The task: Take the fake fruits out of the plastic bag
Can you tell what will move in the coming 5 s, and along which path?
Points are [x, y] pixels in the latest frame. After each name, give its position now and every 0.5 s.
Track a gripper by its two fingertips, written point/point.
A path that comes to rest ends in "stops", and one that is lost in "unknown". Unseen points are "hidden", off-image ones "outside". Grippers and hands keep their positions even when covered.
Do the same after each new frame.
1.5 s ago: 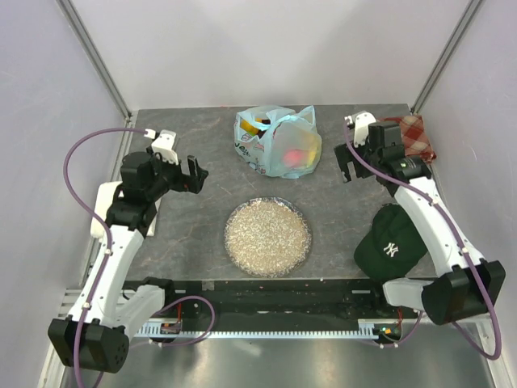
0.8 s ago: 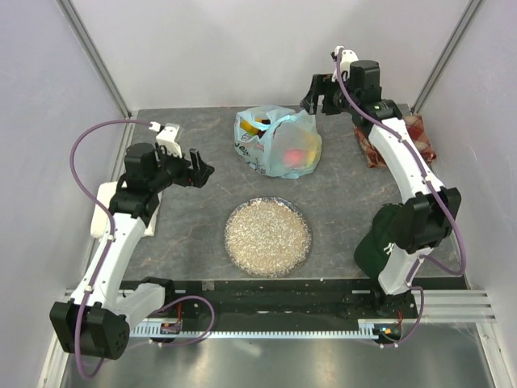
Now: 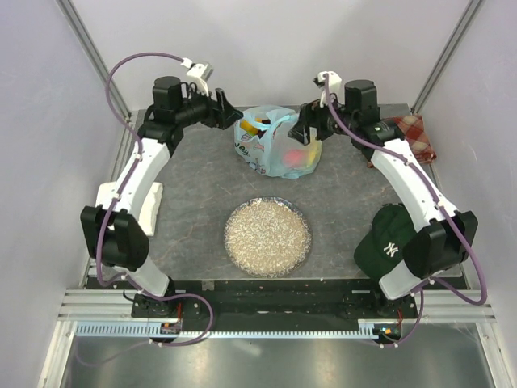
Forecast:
light blue plastic bag: [278, 142] [278, 142] [277, 142] [278, 145] [279, 147] [280, 150] [279, 155] [277, 157] [274, 157] [278, 147] [274, 148]
yellow banana bunch: [305, 147] hidden hidden hidden hidden [297, 140] [300, 148] hidden [300, 145] stops
red dragon fruit: hidden hidden [265, 140] [267, 142] [270, 145] [272, 148] [273, 152] [273, 153] [273, 157] [280, 152] [279, 151]
dark red grape bunch: [263, 126] [265, 126] [267, 126] [265, 129] [261, 133] [258, 136] [253, 148] [253, 150] hidden hidden hidden
yellow mango: [250, 128] [249, 128] [248, 128] hidden hidden hidden [242, 151] [242, 154] [240, 158] hidden hidden
robot's left gripper: [226, 108]/[241, 113] [233, 98]/[245, 116] [252, 113]/[258, 132] [260, 121]/[264, 137] [257, 93]/[257, 93] [255, 93]/[255, 93] [244, 101]/[256, 105] [217, 88]/[224, 90] [195, 102]/[202, 103] [196, 116]/[205, 116] [212, 120]/[221, 121]
robot's right gripper: [289, 134]/[307, 123] [285, 131]/[296, 114] [288, 149]/[289, 148] [295, 162]/[295, 161] [325, 190]/[325, 190] [359, 157]/[359, 157] [341, 152]/[346, 120] [284, 144]/[284, 143] [275, 153]/[276, 148] [279, 130]/[284, 118] [280, 109]/[284, 101]

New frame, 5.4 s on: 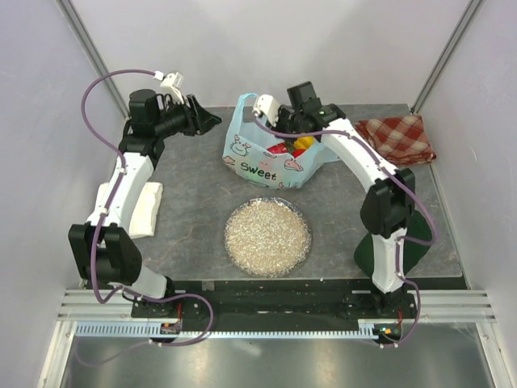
light blue plastic bag: [274, 148] [276, 146] [275, 143] [274, 143] [275, 144] [267, 142] [262, 143] [257, 149] [254, 161] stops
yellow banana bunch: [300, 143] [298, 143] [291, 138] [290, 137] [286, 137] [280, 136] [277, 126] [262, 129] [252, 136] [236, 90] [237, 212]
red dragon fruit: [279, 151] [279, 151] [275, 147] [274, 146] [273, 146] [257, 145] [256, 147] [257, 159] [250, 171] stops
dark red grape bunch: hidden hidden hidden hidden hidden [258, 135] [249, 142] hidden hidden [263, 158] [263, 158]
robot's left gripper: [212, 118]/[221, 119] [211, 121]/[219, 122] [212, 133]/[220, 133] [212, 136]/[221, 136] [212, 137]/[221, 137] [212, 136]/[221, 136] [208, 110]/[221, 110] [199, 95]/[213, 95] [175, 98]/[192, 99] [174, 112]/[191, 113] [165, 121]/[182, 120]
robot's right gripper: [276, 136]/[276, 136] [288, 149]/[288, 148] [285, 129]/[296, 111] [284, 136]/[291, 122] [279, 140]/[285, 128] [279, 130]/[279, 130] [271, 102]/[271, 102] [263, 72]/[263, 72] [242, 111]/[242, 111] [230, 64]/[230, 64] [212, 184]/[212, 184]

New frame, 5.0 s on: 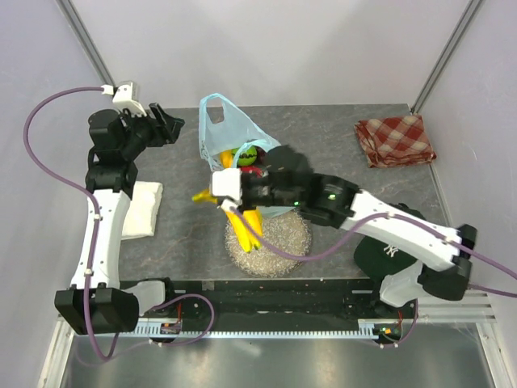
light blue plastic bag: [253, 161] [253, 161] [253, 161] [253, 161] [253, 161] [253, 162] [253, 164] [256, 162] [270, 156] [278, 156] [278, 160]
yellow banana bunch: [237, 218] [241, 233] [243, 242] stops
red dragon fruit: [251, 174] [251, 174] [251, 174] [251, 174] [250, 173] [248, 172] [247, 169] [249, 164] [265, 154] [272, 154] [269, 159]
dark red grape bunch: [263, 158] [263, 158] [263, 158] [263, 158] [263, 157] [265, 155] [265, 154] [262, 150] [262, 144] hidden hidden
round orange fruit: hidden hidden hidden hidden hidden hidden [275, 157] [275, 152] [273, 142] [275, 141] hidden
yellow mango: [227, 160] [227, 160] [227, 160] [227, 160] [228, 161] [230, 162] [234, 163] [236, 163] [236, 169] stops
robot's left gripper: [165, 121]/[182, 120] [165, 128]/[182, 127] [165, 130]/[182, 129] [169, 131]/[185, 130] [171, 116]/[187, 115] [187, 107]/[206, 106] [194, 110]/[211, 112] [213, 123]/[227, 127] [225, 135]/[225, 135] [239, 147]/[239, 147] [238, 152]/[238, 152]
robot's right gripper: [213, 192]/[213, 192] [227, 228]/[227, 228] [225, 222]/[225, 222] [226, 243]/[228, 224] [215, 222]/[217, 199] [268, 210]/[269, 200] [277, 206]/[278, 196] [285, 195]/[285, 185] [310, 175]/[311, 162] [293, 122]/[299, 105] [275, 158]/[276, 156]

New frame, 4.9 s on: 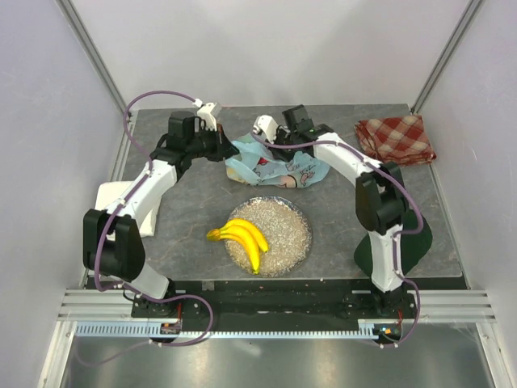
light blue plastic bag: [278, 160] [277, 158] [276, 157] [275, 156] [273, 151] [274, 157] [275, 161] [272, 161] [268, 162] stops
red dragon fruit: [269, 159] [270, 158] [269, 157] [269, 156] hidden [275, 168] [269, 166] [262, 165] [258, 165] stops
yellow mango: [235, 172] [235, 171] [235, 170] [235, 170] [236, 171] [234, 171] [230, 169] [226, 164] [223, 159] stops
robot's left gripper: [238, 151]/[238, 151] [240, 149]/[240, 149] [245, 134]/[245, 134] [247, 130]/[247, 130] [220, 111]/[220, 111] [227, 138]/[227, 138] [233, 145]/[233, 145] [234, 145]/[234, 145] [234, 145]/[234, 145] [233, 142]/[236, 143] [234, 129]/[234, 129]
robot's right gripper: [274, 156]/[276, 153] [295, 162]/[299, 155] [272, 159]/[272, 159] [267, 154]/[267, 154] [275, 137]/[280, 131] [296, 171]/[310, 152] [280, 171]/[289, 151] [270, 179]/[275, 161] [270, 170]/[270, 170] [263, 164]/[270, 143] [252, 173]/[257, 153]

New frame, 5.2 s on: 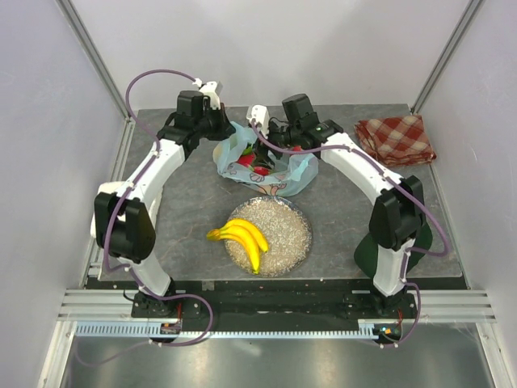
light blue plastic bag: [266, 162] [265, 162] [266, 159] [267, 156] [283, 151] [283, 151] [281, 152] [281, 153] [280, 157] [278, 157] [280, 151]
red dragon fruit: [254, 164] [254, 166] [259, 166] [269, 164] [289, 158] [288, 159] [289, 159] [291, 155] [289, 121] [254, 145] [244, 182]
small green watermelon: [249, 151] hidden hidden hidden [263, 152] [261, 154] [262, 154] [263, 156] hidden hidden hidden
yellow mango: [221, 154] [221, 154] [221, 154] [224, 154] [237, 165] [236, 165] [236, 165] [235, 164] [236, 165] [236, 165] hidden
robot's right gripper: [251, 165]/[255, 144] [242, 167]/[243, 159] [241, 173]/[248, 153] [252, 169]/[261, 151] [279, 161]/[290, 150] [276, 161]/[289, 151] [277, 164]/[291, 152] [283, 163]/[294, 151] [282, 121]/[294, 105] [237, 145]/[245, 124] [237, 186]/[245, 167]

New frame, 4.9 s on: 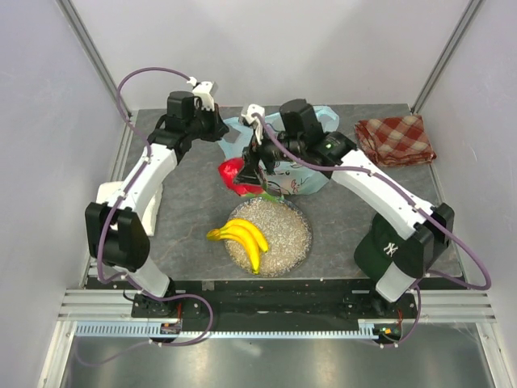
light blue plastic bag: [280, 151] [280, 150] [280, 150] [280, 151] [278, 156] [280, 156] [278, 153] [277, 152] [277, 152] [272, 151] [265, 143]
red dragon fruit: [242, 178] [252, 201] [251, 212] stops
dark red grape bunch: hidden [263, 145] [260, 145] [260, 146] [260, 147] [260, 150] [258, 151] [258, 150] [263, 136] [263, 133] [263, 176]
round orange fruit: hidden hidden [285, 143] [285, 143] [286, 144] [288, 147] hidden hidden [278, 148] [268, 154] [269, 151]
small green watermelon: hidden hidden hidden hidden [292, 161] hidden hidden hidden hidden [284, 168] hidden
robot's left gripper: [228, 129]/[228, 129] [225, 121]/[225, 121] [225, 125]/[225, 125] [225, 125]/[225, 125] [229, 130]/[229, 130] [228, 142]/[228, 142] [229, 152]/[229, 152] [228, 151]/[228, 151] [226, 148]/[226, 148] [222, 133]/[222, 133] [223, 105]/[223, 105]
robot's right gripper: [234, 179]/[241, 159] [242, 203]/[250, 187] [240, 213]/[248, 198] [236, 210]/[245, 190] [258, 133]/[266, 121] [261, 170]/[268, 157] [251, 156]/[262, 144] [258, 147]/[259, 146] [264, 113]/[264, 113] [267, 109]/[267, 109] [270, 161]/[270, 161]

